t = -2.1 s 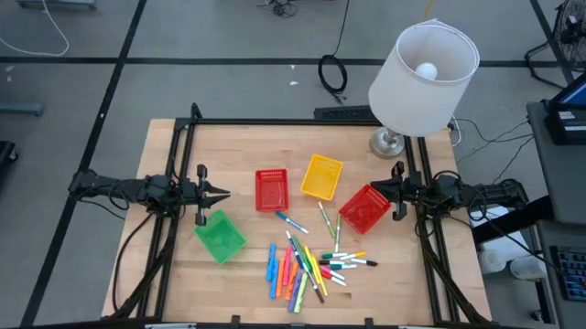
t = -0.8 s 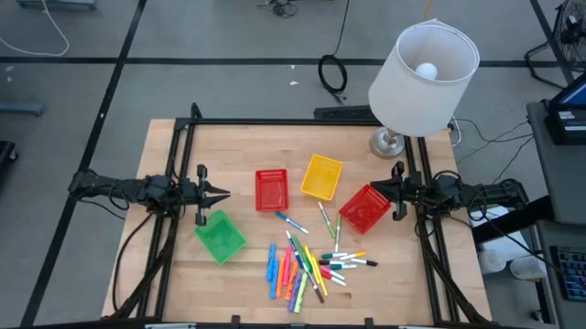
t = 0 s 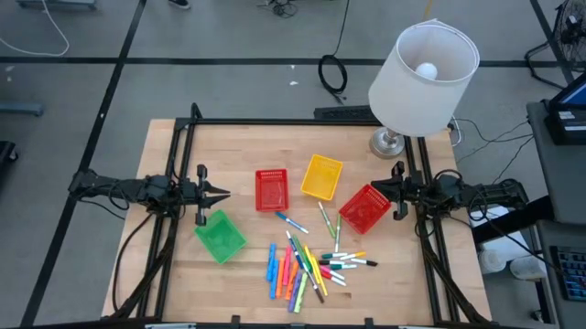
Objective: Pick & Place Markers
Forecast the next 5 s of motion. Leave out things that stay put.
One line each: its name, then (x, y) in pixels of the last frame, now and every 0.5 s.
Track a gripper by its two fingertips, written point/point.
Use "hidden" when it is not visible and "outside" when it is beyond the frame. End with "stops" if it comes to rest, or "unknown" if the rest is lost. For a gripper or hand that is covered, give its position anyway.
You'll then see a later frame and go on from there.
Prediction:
robot's left gripper: (230, 192)/(230, 195) (230, 191)/(230, 194) (226, 186)/(226, 189) (228, 180)/(228, 182) (266, 198)/(267, 200) (274, 230)/(276, 232) (273, 248)/(275, 249) (275, 248)/(286, 253) (269, 245)/(279, 249) (271, 243)/(280, 247) (270, 248)/(279, 252)

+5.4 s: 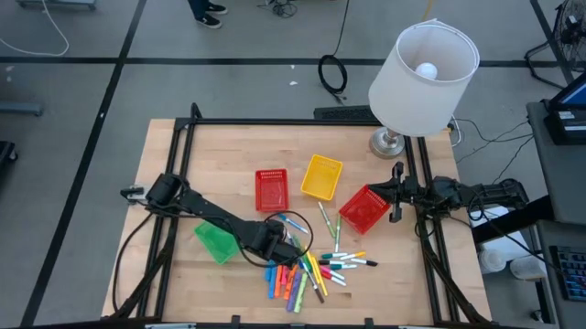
solid blue marker: (270, 262) (270, 262) (269, 262) (269, 262) (270, 258) (268, 242) (244, 207) hidden hidden hidden hidden
robot's left gripper: (266, 248)/(282, 254) (264, 248)/(280, 254) (264, 252)/(276, 256) (270, 252)/(273, 253) (272, 249)/(275, 251) (277, 233)/(280, 235) (255, 198)/(258, 202) (237, 210)/(237, 214) (231, 228)/(229, 232) (233, 234)/(231, 238) (224, 233)/(222, 237)

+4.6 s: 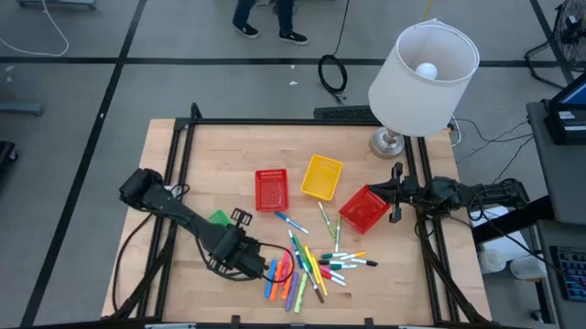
robot's left gripper: (232, 234)/(230, 238) (224, 234)/(222, 237) (225, 237)/(223, 241) (223, 231)/(219, 241) (227, 207)/(228, 209) (228, 194)/(228, 194) (246, 223)/(246, 223) (238, 220)/(238, 220) (232, 206)/(232, 206) (228, 186)/(228, 186) (228, 182)/(229, 185)
robot's right gripper: (368, 189)/(368, 189) (368, 189)/(368, 189) (368, 189)/(368, 189) (368, 189)/(368, 189) (367, 190)/(367, 190) (374, 182)/(374, 182) (374, 187)/(374, 187) (362, 190)/(362, 190) (346, 199)/(346, 199) (326, 209)/(326, 209) (302, 219)/(302, 219)

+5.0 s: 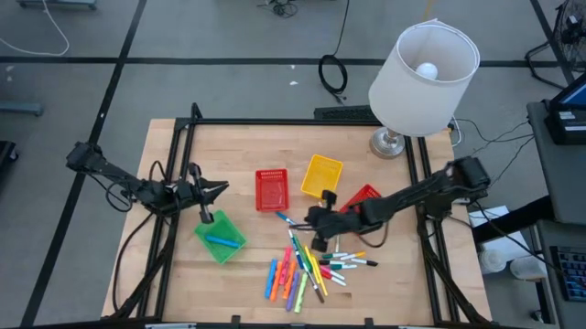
white marker with blue cap: (292, 222) (292, 222) (292, 222) (292, 222) (291, 226) (291, 224) (282, 220) (274, 196) (271, 183) stops
robot's right gripper: (302, 219)/(302, 219) (295, 226)/(296, 220) (295, 231)/(298, 219) (296, 231)/(298, 220) (299, 227)/(300, 223) (299, 224)/(299, 223) (293, 226)/(293, 225) (281, 196)/(281, 195) (277, 189)/(277, 189) stops

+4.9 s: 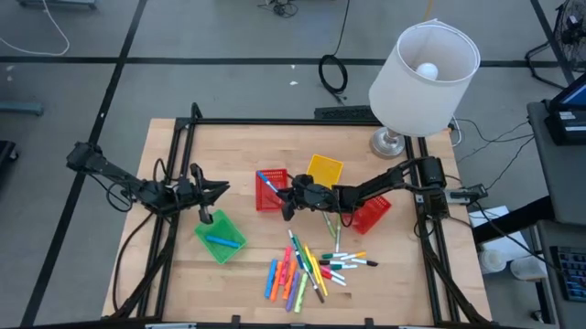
robot's right gripper: (276, 191)/(277, 190) (273, 196)/(275, 192) (328, 196)/(328, 196) (348, 199)/(348, 199) (348, 200)/(348, 200) (345, 208)/(345, 208) (319, 232)/(319, 232) (298, 255)/(298, 255) (292, 253)/(294, 246) (294, 254)/(296, 246) (299, 251)/(300, 246)

